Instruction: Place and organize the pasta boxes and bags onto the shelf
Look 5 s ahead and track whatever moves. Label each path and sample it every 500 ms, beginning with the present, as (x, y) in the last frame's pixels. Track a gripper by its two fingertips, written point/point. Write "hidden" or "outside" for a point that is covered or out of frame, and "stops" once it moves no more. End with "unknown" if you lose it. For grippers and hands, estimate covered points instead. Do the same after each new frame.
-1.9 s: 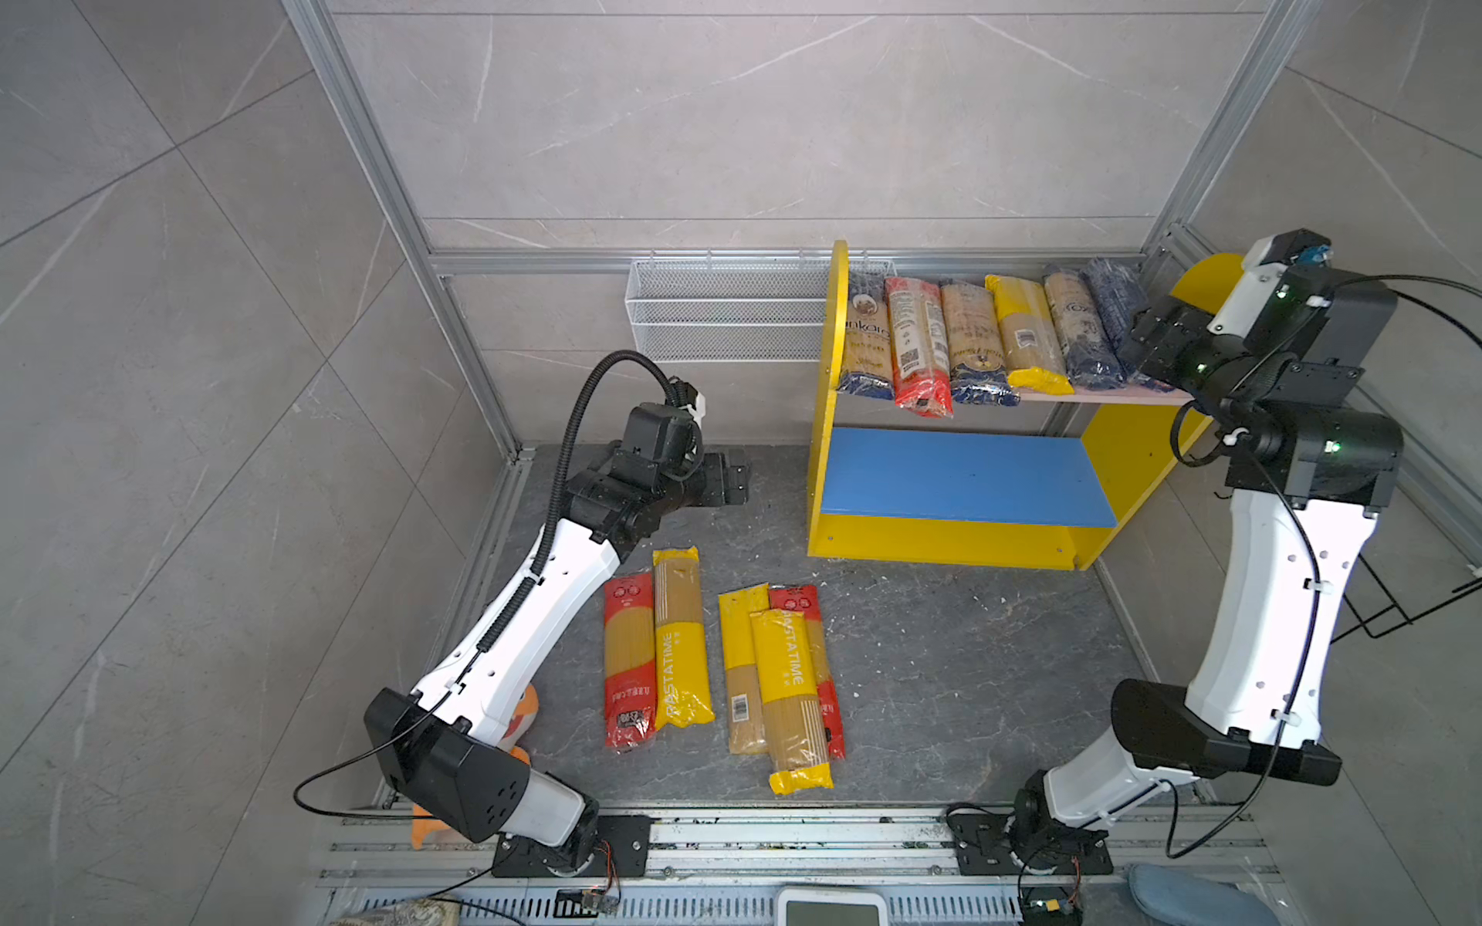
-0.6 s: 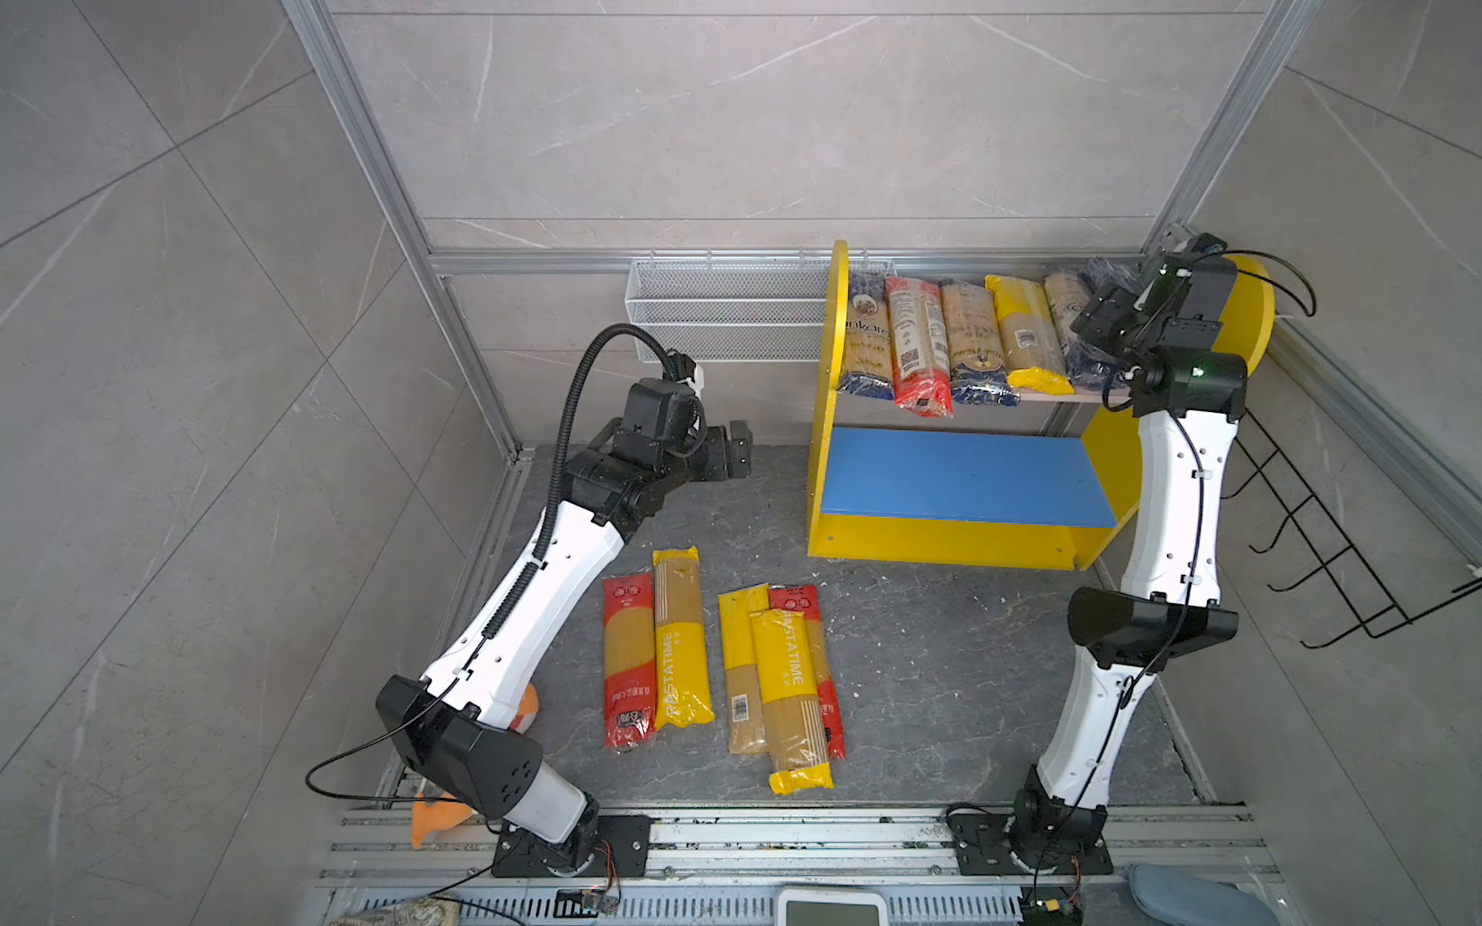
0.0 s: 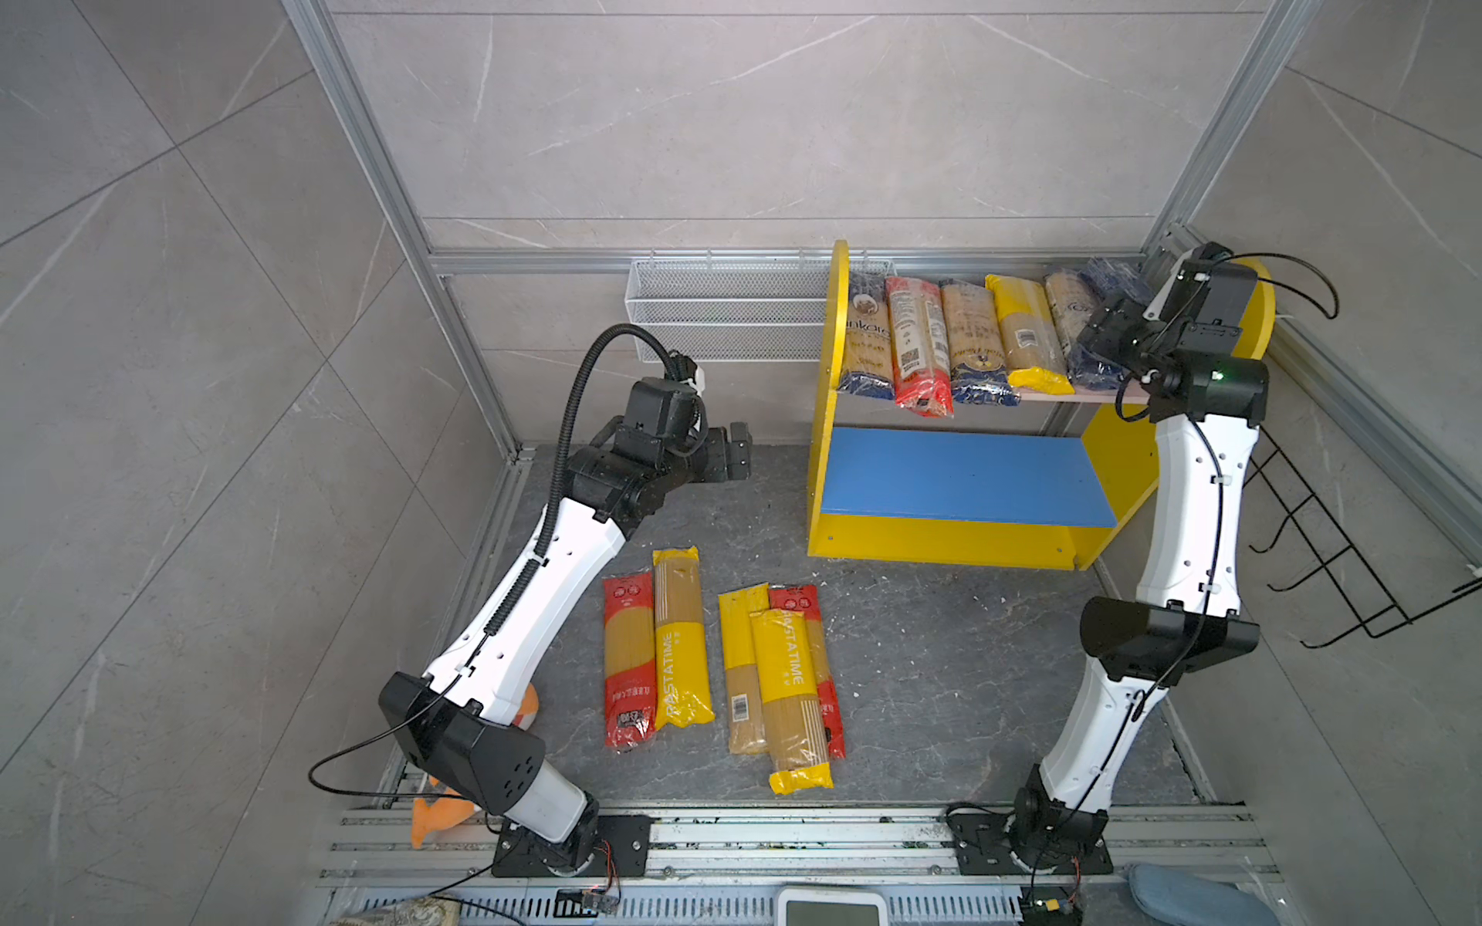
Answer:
dark blue pasta bag: (1128, 322) (1142, 322) (1140, 320) (1139, 319) (1141, 321) (1143, 323) (1141, 325) (1136, 326) (1146, 330) stops
clear pasta bag with blue ends: (1081, 329) (1084, 329) (1082, 330) (1081, 332) (1086, 336) (1093, 339) (1093, 340) (1085, 340) (1099, 342) (1110, 343) (1097, 344)
robot's right gripper: (1095, 312)/(1146, 337) (1174, 280)/(1240, 309) (1114, 314)/(1173, 339) (1081, 345)/(1136, 369) (1097, 363)/(1124, 375) (1108, 372)/(1129, 382) (1112, 369)/(1124, 382) (1105, 374)/(1114, 387) (1120, 373)/(1125, 388) (1147, 376)/(1154, 391) (1108, 375)/(1121, 386)

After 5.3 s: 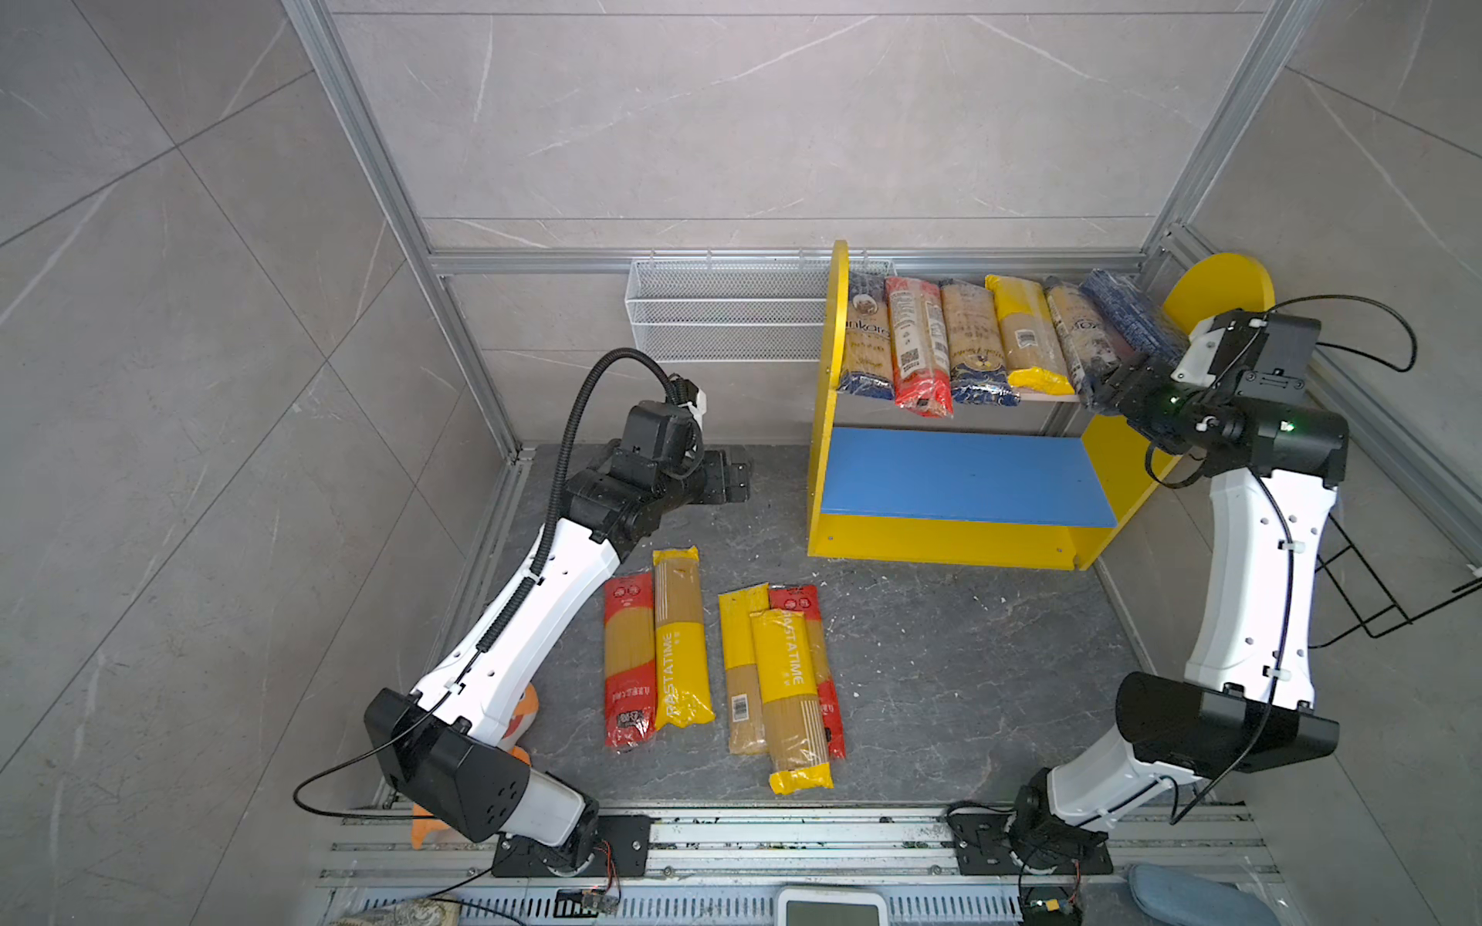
yellow spaghetti bag: (790, 699) (790, 699) (790, 699) (790, 699) (790, 699) (790, 699) (790, 699) (784, 698) (806, 676) (848, 641) (881, 580)
robot's left gripper: (685, 462)/(745, 459) (687, 460)/(747, 457) (668, 475)/(730, 472) (616, 536)/(681, 528) (584, 572)/(650, 557) (585, 594)/(650, 578) (588, 619)/(651, 602) (584, 628)/(647, 610) (591, 612)/(654, 595) (598, 588)/(662, 574) (614, 560)/(678, 547)
robot's right gripper: (1097, 380)/(1139, 410) (1114, 348)/(1175, 388) (992, 419)/(1055, 442) (828, 559)/(892, 549) (801, 579)/(863, 567) (800, 683)/(860, 663) (767, 736)/(827, 712) (776, 745)/(804, 733) (795, 735)/(813, 730) (832, 682)/(849, 683) (870, 619)/(888, 620)

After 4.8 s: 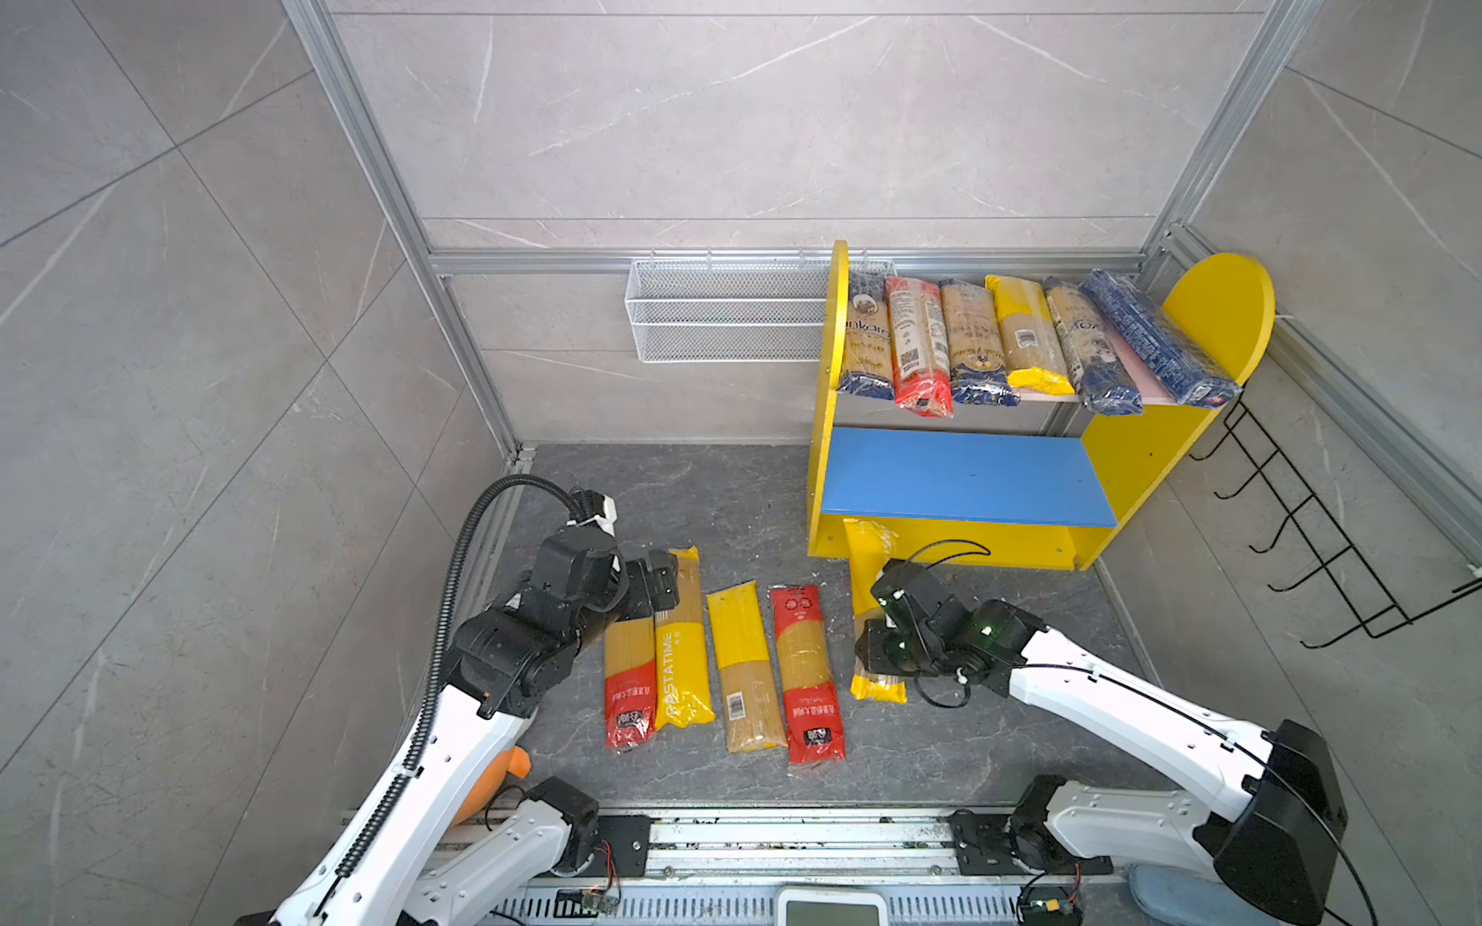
yellow spaghetti bag: (875, 609) (889, 537) (882, 495) (874, 478) (864, 464) stops
robot's left gripper: (607, 573)/(671, 560) (622, 545)/(686, 534) (628, 529)/(692, 521) (633, 515)/(698, 509) (635, 511)/(700, 506) (630, 510)/(695, 504) (631, 511)/(696, 504) (632, 513)/(696, 507) (639, 563)/(699, 556) (724, 633)/(780, 651) (705, 657)/(751, 685)
robot's right gripper: (857, 649)/(874, 650) (870, 576)/(887, 577) (864, 534)/(880, 535) (857, 512)/(872, 513) (846, 497)/(861, 499) (833, 484)/(868, 488) (831, 482)/(883, 487) (848, 499)/(902, 505) (843, 562)/(901, 561) (818, 700)/(878, 686) (799, 727)/(858, 716)

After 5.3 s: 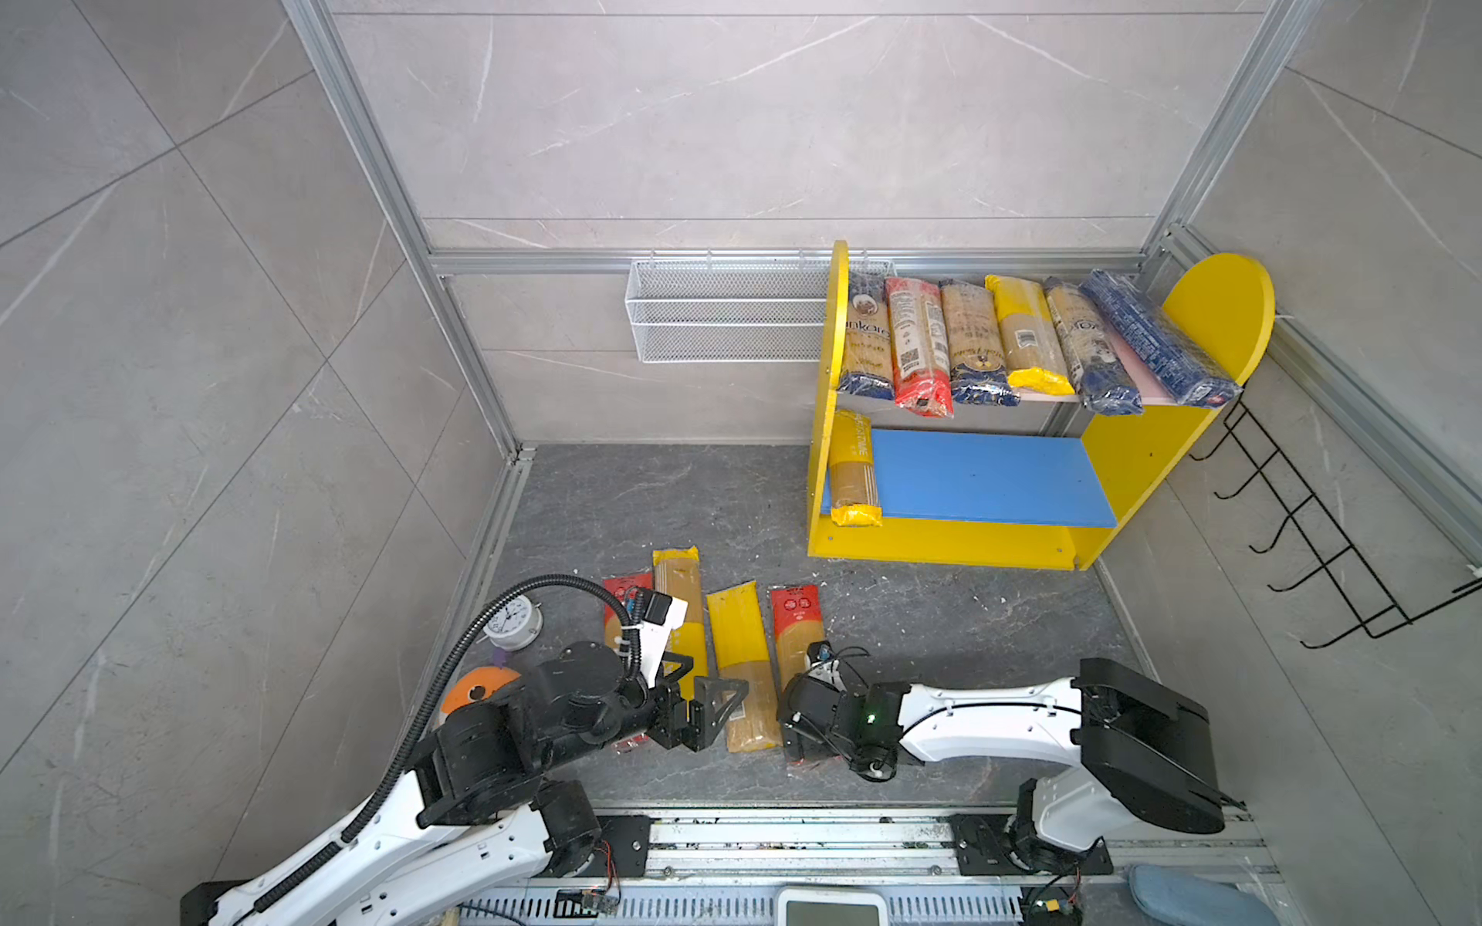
red spaghetti bag: (804, 671) (814, 666) (855, 676) (892, 652) (914, 591) (935, 530) (919, 475) (907, 468) stops
robot's left gripper: (700, 663)/(750, 687) (708, 646)/(766, 665) (728, 592)/(785, 603) (748, 566)/(804, 578) (750, 534)/(804, 545) (742, 499)/(794, 507) (718, 482)/(771, 487) (705, 478)/(757, 480) (696, 501)/(747, 504) (683, 564)/(733, 567) (661, 643)/(709, 657)
robot's right gripper: (787, 730)/(844, 719) (812, 713)/(819, 713) (857, 731)/(868, 730) (892, 709)/(903, 710) (916, 640)/(928, 641) (929, 573)/(940, 575) (912, 511)/(922, 512) (890, 492)/(920, 497) (897, 493)/(952, 503) (857, 608)/(917, 606) (774, 710)/(832, 693)

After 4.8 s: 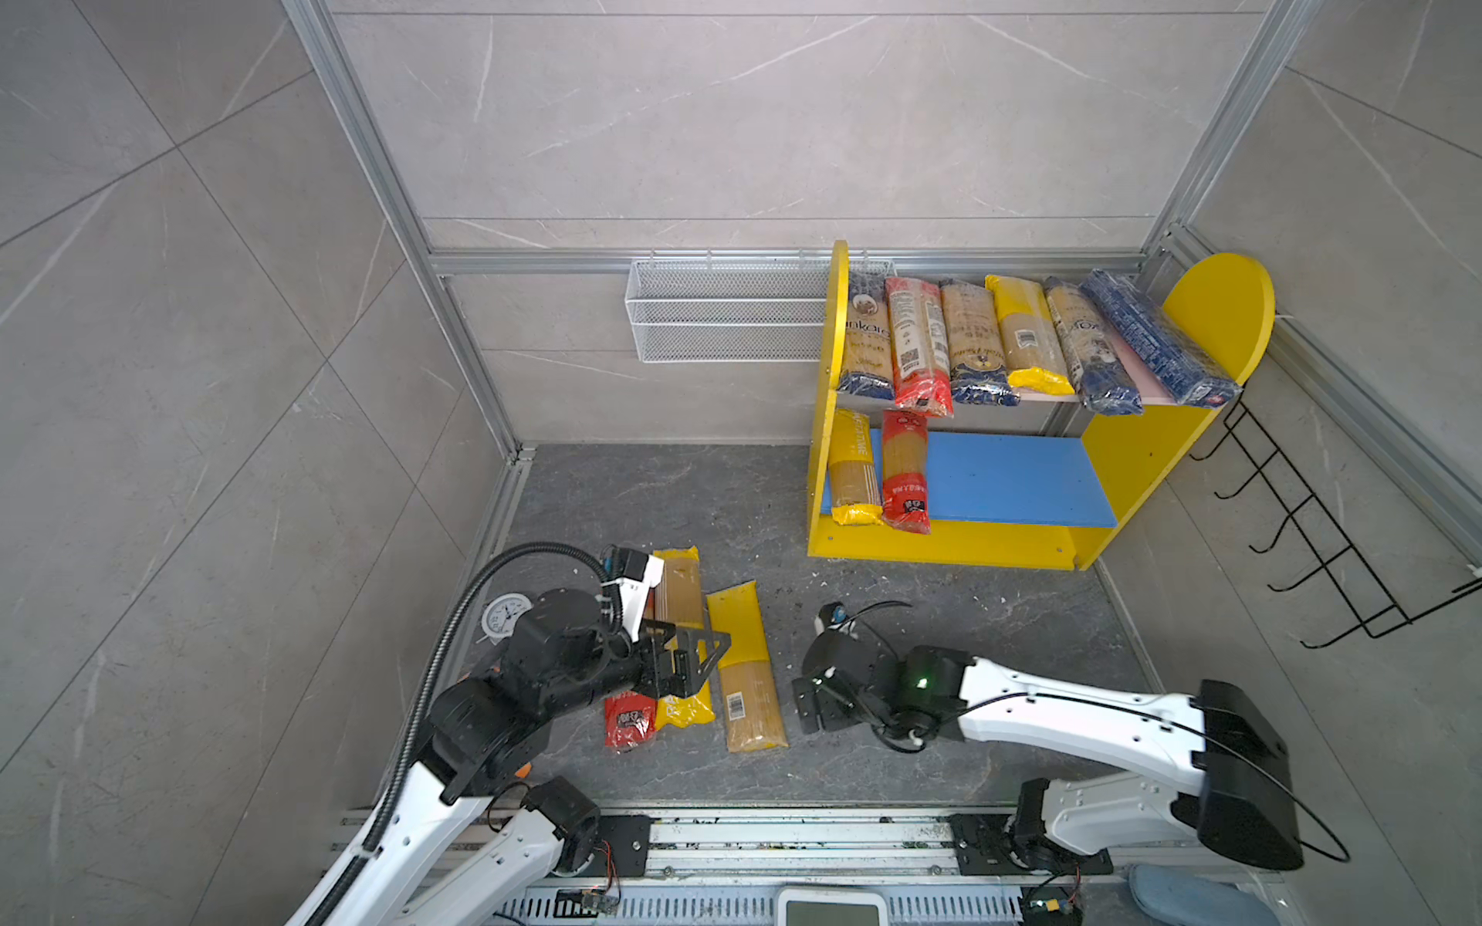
yellow and clear spaghetti bag: (746, 667) (746, 667) (746, 667) (785, 671) (859, 619) (932, 567) (988, 521) (973, 501) (958, 480) stops
robot's left gripper: (678, 628)/(727, 640) (644, 664)/(693, 677) (634, 671)/(686, 682) (663, 640)/(717, 650) (733, 571)/(784, 585) (789, 511)/(836, 526) (788, 467)/(834, 481) (764, 444)/(810, 456) (750, 443)/(797, 452) (741, 464)/(788, 472) (719, 514)/(768, 521)
robot's right gripper: (797, 698)/(857, 682) (740, 709)/(797, 693) (727, 715)/(778, 699) (790, 715)/(805, 711) (899, 689)/(917, 687) (976, 625)/(996, 627) (974, 542)/(992, 546) (961, 497)/(978, 500) (937, 490)/(981, 496) (944, 484)/(1003, 494) (948, 520)/(1009, 534)

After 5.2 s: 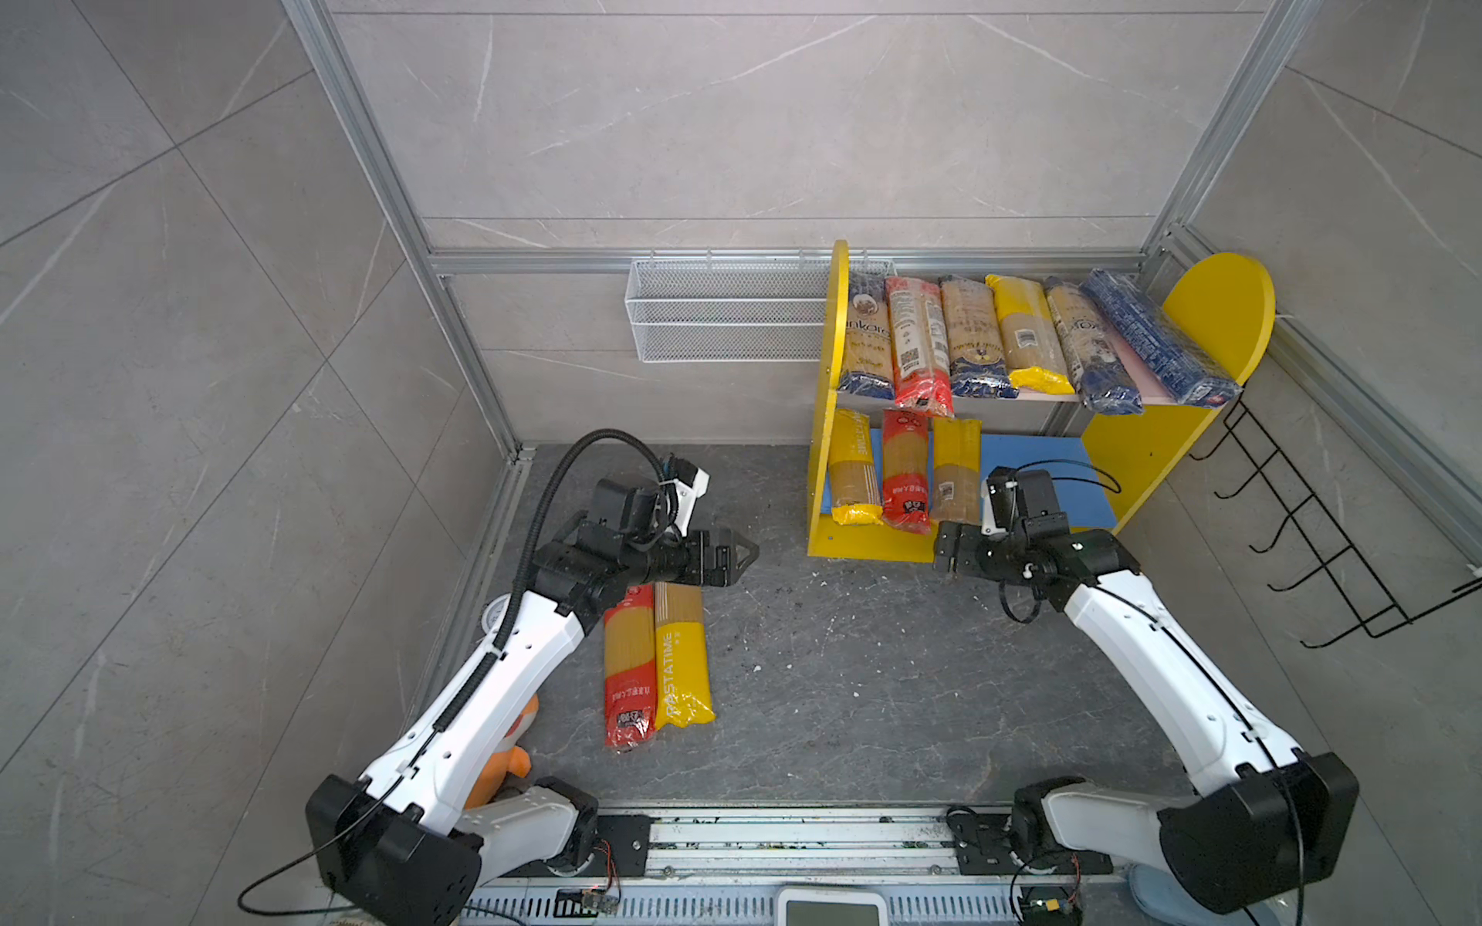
yellow spaghetti bag: (681, 637) (681, 637) (681, 637) (681, 637) (681, 637) (689, 641) (744, 656) (850, 647) (954, 618) (1019, 560) (1037, 528)
robot's left gripper: (705, 545)/(754, 549) (664, 606)/(715, 608) (636, 646)/(689, 652) (616, 690)/(667, 703) (602, 709)/(654, 724) (607, 703)/(659, 715) (645, 646)/(697, 656) (732, 576)/(778, 584) (811, 525)/(860, 547) (831, 500)/(881, 525) (847, 497)/(897, 528)
robot's right gripper: (936, 547)/(998, 557) (865, 622)/(925, 622) (742, 661)/(797, 648) (670, 666)/(725, 649) (664, 675)/(718, 655) (675, 670)/(692, 664) (753, 699)/(762, 696) (861, 681)/(871, 679) (954, 659)/(967, 658) (1019, 599)/(1033, 602) (1024, 553)/(1037, 555)

